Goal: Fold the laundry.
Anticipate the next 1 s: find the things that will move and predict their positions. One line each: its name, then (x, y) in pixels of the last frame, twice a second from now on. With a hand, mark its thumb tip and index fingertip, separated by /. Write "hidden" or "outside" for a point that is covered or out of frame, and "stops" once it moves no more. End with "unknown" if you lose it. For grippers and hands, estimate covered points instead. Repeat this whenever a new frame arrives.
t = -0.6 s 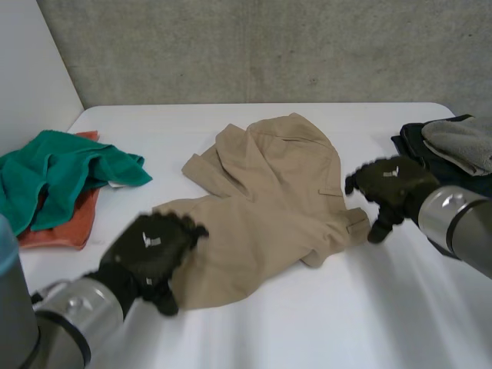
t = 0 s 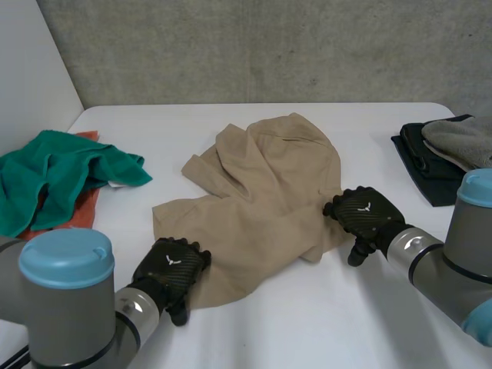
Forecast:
tan shorts: (258, 209) (251, 181) (249, 128)
left black-gloved robot hand: (179, 321)/(208, 260) (166, 250)/(187, 210) (125, 131)/(141, 117)
right black-gloved robot hand: (354, 262)/(326, 212) (358, 207)/(336, 167) (397, 95)/(383, 72)

